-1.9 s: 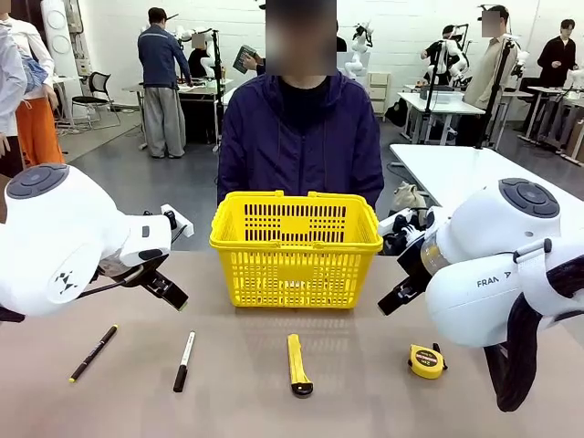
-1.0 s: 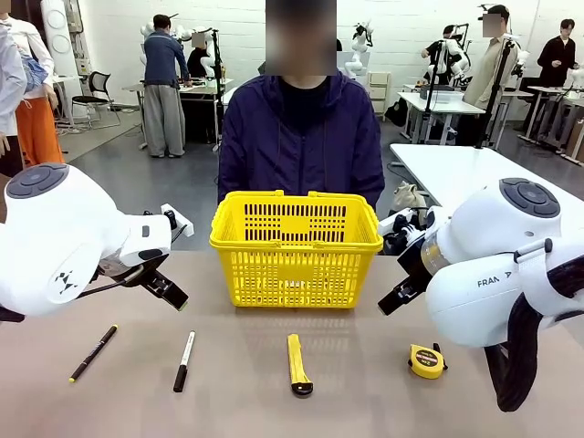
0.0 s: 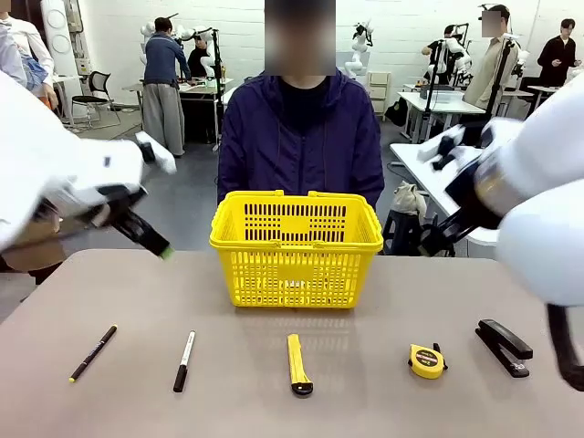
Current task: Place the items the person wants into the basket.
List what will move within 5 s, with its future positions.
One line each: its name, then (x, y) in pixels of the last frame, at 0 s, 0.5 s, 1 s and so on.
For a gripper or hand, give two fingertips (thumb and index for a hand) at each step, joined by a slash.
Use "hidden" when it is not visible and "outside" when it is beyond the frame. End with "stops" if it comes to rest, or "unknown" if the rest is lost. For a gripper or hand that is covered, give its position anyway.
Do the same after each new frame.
hand on the right: outside outside outside outside outside outside outside outside (396, 152)/(413, 150) (417, 232)/(429, 242) (408, 268)/(423, 293)
robot's left gripper: (172, 255)/(142, 230) (122, 205)/(86, 170) (122, 207)/(87, 172) (88, 191)/(76, 185) outside outside outside stops
robot's right gripper: (467, 227)/(429, 251) (550, 196)/(497, 234) (539, 201)/(489, 236) (553, 190)/(529, 201) outside outside outside stops

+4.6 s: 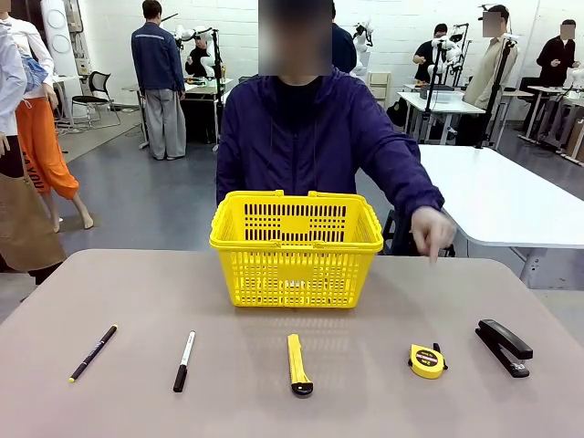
hand on the right: (422, 252)/(433, 265) (407, 267)/(423, 292) (404, 264)/(422, 287) (404, 262)/(422, 286) (405, 261)/(422, 285) (407, 261)/(424, 285) (409, 262)/(426, 288) (410, 263)/(426, 289) (410, 264)/(427, 289) (409, 260)/(425, 281) outside
robot's right gripper: outside outside outside (558, 305)/(499, 291) (489, 310)/(437, 292) (488, 311)/(436, 293) (487, 311)/(435, 293) (473, 325)/(422, 308) (456, 343)/(407, 328) (456, 356)/(406, 343) (455, 369)/(406, 358)

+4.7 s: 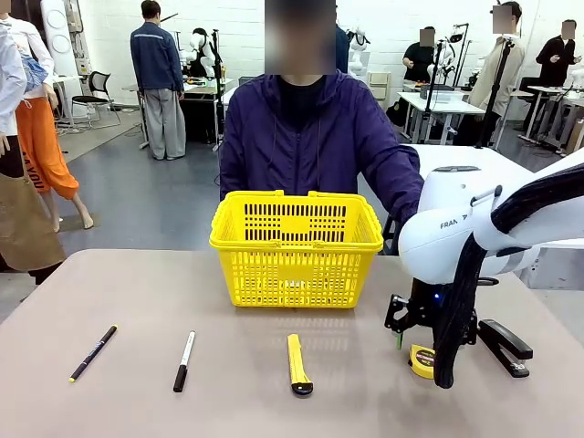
yellow tape measure: (427, 361) (427, 361) (427, 361) (427, 361) (427, 361) (428, 361) (430, 362) (434, 342) (455, 262) (458, 225) (445, 218)
robot's right gripper: (454, 362)/(404, 349) (459, 369)/(409, 358) (458, 366)/(409, 357) (457, 365)/(409, 357) (457, 368)/(409, 361) (436, 374)/(427, 373) (432, 373)/(429, 373) (456, 351)/(419, 346) (491, 258)/(444, 251) (477, 238)/(431, 231) (481, 232)/(434, 225)

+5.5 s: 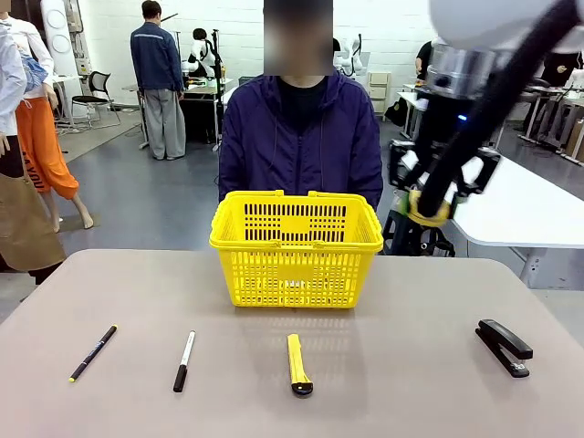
yellow tape measure: (429, 208) (357, 186) (325, 203) (325, 229) (325, 239) (318, 267) (315, 286) stops
robot's right gripper: (454, 219)/(410, 213) (374, 187)/(340, 186) (338, 211)/(310, 213) (344, 237)/(318, 240) (343, 243)/(317, 247) (346, 240)/(311, 245) (346, 237)/(311, 243) (370, 178)/(329, 184) (501, 166)/(448, 169) (519, 227)/(472, 227) (519, 227)/(472, 226)

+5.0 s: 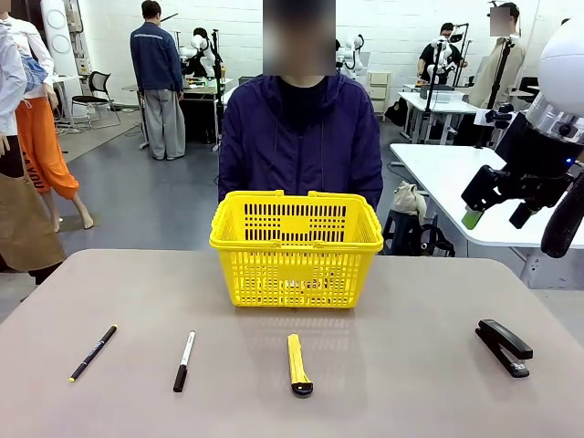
hand on the left: outside outside outside outside outside outside outside outside (184, 219)/(173, 233) (129, 262)/(113, 283) (127, 270)/(109, 294)
robot's right gripper: (519, 227)/(472, 226) (519, 227)/(472, 226) (519, 227)/(472, 226) (529, 224)/(484, 224) outside outside outside stops

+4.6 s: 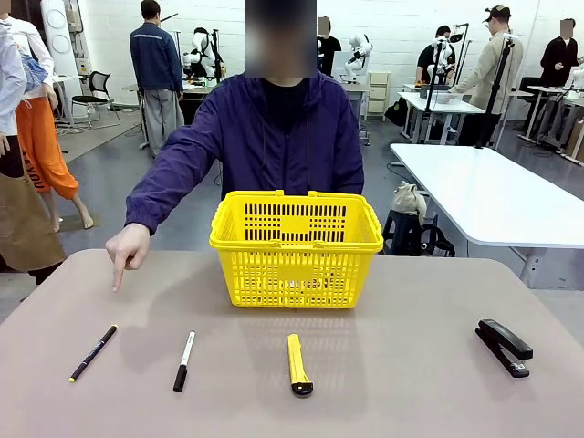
hand on the left: (131, 267)/(115, 290) (126, 271)/(108, 295) (126, 268)/(109, 291) (129, 265)/(112, 287) (141, 260)/(123, 281) (144, 254)/(127, 276) (148, 254)/(131, 275) (149, 255)/(132, 276) (166, 252)/(153, 253) outside outside
robot's left gripper: outside outside (23, 206)/outside (71, 278)/(31, 261) (100, 304)/(62, 290) (104, 302)/(66, 289) (103, 304)/(65, 290) (107, 326)/(72, 311) (109, 347)/(78, 332) (116, 345)/(85, 330) (122, 348)/(92, 332)

